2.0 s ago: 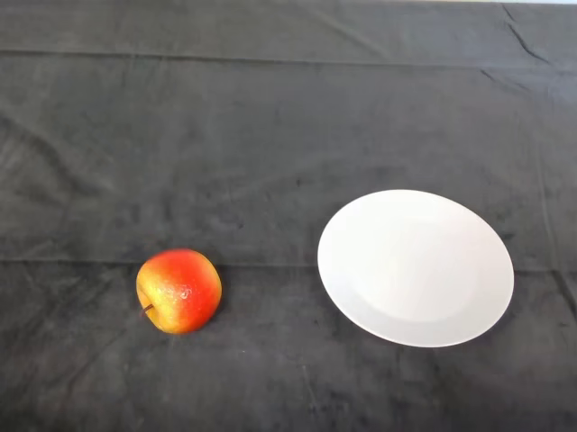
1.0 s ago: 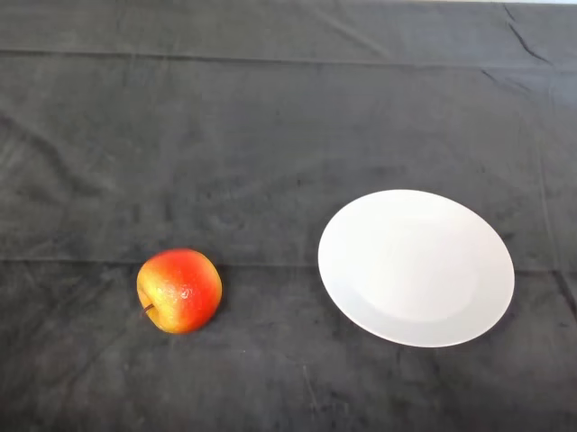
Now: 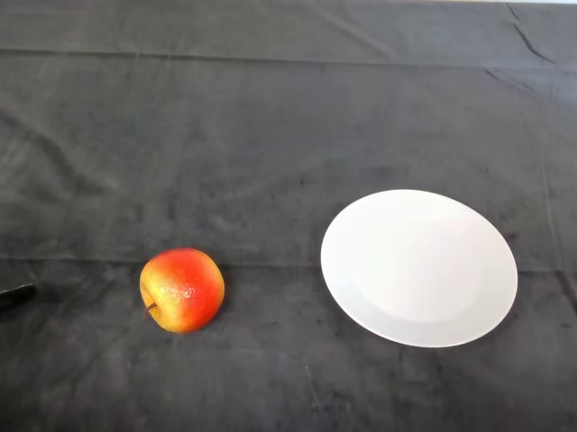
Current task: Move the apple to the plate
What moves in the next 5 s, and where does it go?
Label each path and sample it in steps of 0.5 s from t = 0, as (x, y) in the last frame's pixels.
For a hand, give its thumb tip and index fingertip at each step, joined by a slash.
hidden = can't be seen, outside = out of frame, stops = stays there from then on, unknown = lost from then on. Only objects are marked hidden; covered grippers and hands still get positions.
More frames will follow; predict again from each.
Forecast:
red and yellow apple: (182, 290) (182, 290) (182, 290) (187, 292) (186, 292) (188, 286) (190, 283) (227, 259) (261, 252) (295, 228) (335, 250)
black robot hand: (35, 289)/(0, 171) (78, 298)/(0, 167) (134, 311)/(66, 167) (160, 326)/(110, 166) (191, 351)/(174, 176) (211, 336)/(231, 239) (213, 333)/(234, 243) (246, 311)/(271, 220) (274, 305)/(306, 215) (307, 281)/(343, 195) (339, 305)/(388, 222)

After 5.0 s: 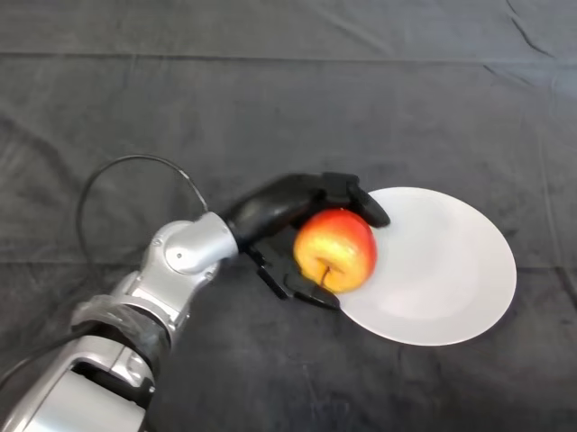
red and yellow apple: (335, 250) (359, 260) (383, 258) (403, 235) (401, 245) (400, 266) (398, 258) (396, 257) (397, 268) (402, 266) (400, 265)
black robot hand: (339, 305)/(388, 222) (355, 315)/(413, 239) (364, 311)/(435, 202) (362, 311)/(425, 176) (346, 303)/(406, 166) (288, 293)/(342, 137) (234, 293)/(254, 130) (191, 281)/(165, 114) (128, 251)/(46, 90) (68, 228)/(0, 90) (23, 214)/(0, 90)

